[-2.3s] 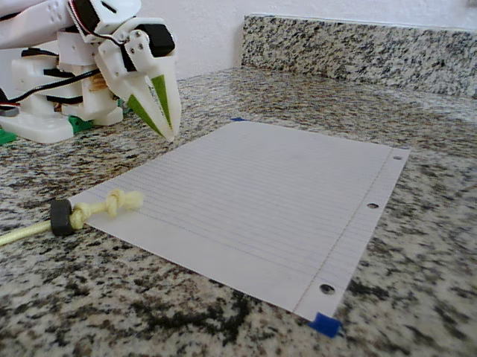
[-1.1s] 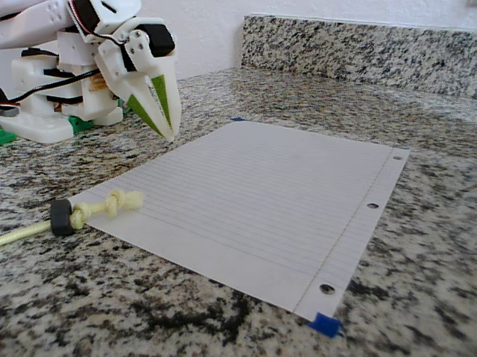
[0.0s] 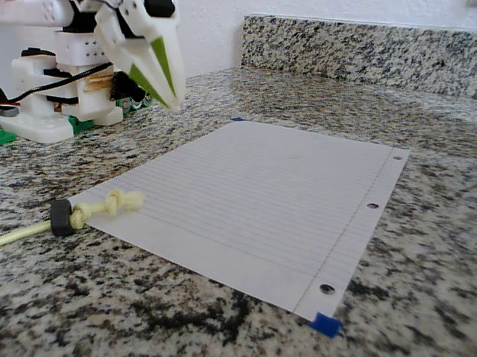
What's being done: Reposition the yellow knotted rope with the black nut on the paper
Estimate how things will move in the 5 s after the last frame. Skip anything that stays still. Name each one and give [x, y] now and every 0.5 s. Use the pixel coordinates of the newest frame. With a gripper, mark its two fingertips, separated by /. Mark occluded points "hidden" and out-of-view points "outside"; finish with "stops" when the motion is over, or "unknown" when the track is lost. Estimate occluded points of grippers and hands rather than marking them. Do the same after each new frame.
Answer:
yellow knotted rope with black nut: [63, 217] [63, 217] [63, 217] [63, 217] [63, 217] [59, 216] [54, 214] [49, 212] [87, 182] [131, 152] [152, 152]
white and green gripper: [174, 112]/[180, 107] [149, 133]/[155, 131] [125, 155]/[130, 155] [101, 176]/[104, 179] [113, 195]/[126, 201] [115, 201]/[130, 210] [109, 199]/[122, 209] [103, 197]/[115, 209] [132, 109]/[145, 112] [166, 27]/[182, 20] [189, 51]/[207, 46]

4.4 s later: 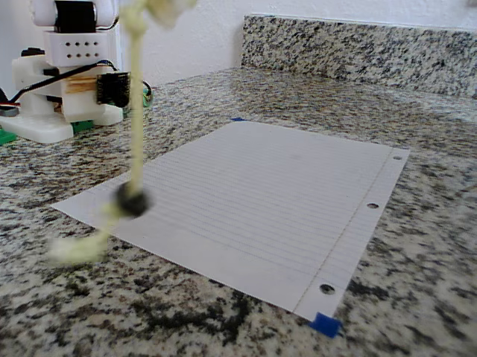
yellow knotted rope with black nut: [127, 152] [147, 152] [168, 154] [185, 162] [203, 171] [210, 174] [210, 174] [210, 174] [211, 174] [212, 175] [207, 173]
white and green gripper: [162, 22]/[177, 15] [185, 46]/[202, 41] [203, 68]/[224, 63] [206, 83]/[237, 67] [208, 98]/[250, 71] [191, 123]/[246, 99] [165, 155]/[231, 142] [162, 187]/[222, 178] [165, 202]/[207, 195] [168, 216]/[192, 211] [162, 211]/[187, 203]

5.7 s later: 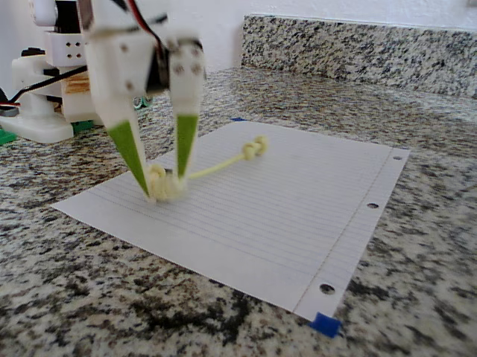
yellow knotted rope with black nut: [200, 170] [157, 108] [120, 106] [96, 108] [119, 126] [149, 132] [172, 133] [179, 139] [192, 149] [206, 161] [209, 164]
white and green gripper: [153, 204]/[180, 190] [77, 51]/[103, 43] outside outside [130, 51]/[148, 41] [179, 51]/[195, 38] [233, 60]/[245, 45] [246, 83]/[255, 71] [253, 85]/[259, 76] [258, 83]/[262, 77] [217, 98]/[239, 85]

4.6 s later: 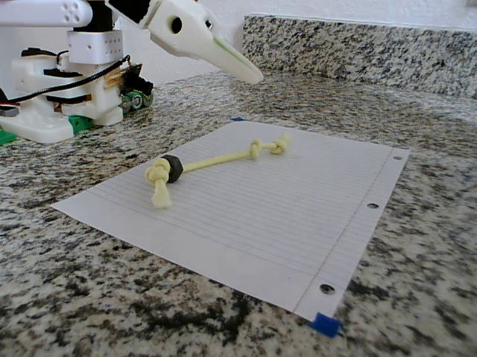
white and green gripper: [259, 83]/[263, 77] [207, 102]/[233, 86] [159, 123]/[198, 102] [133, 149]/[144, 145] [133, 139]/[139, 138] [139, 120]/[145, 118] [145, 101]/[152, 99] [146, 115]/[152, 113] [147, 128]/[153, 128] [147, 136]/[152, 135] [146, 142]/[152, 140]

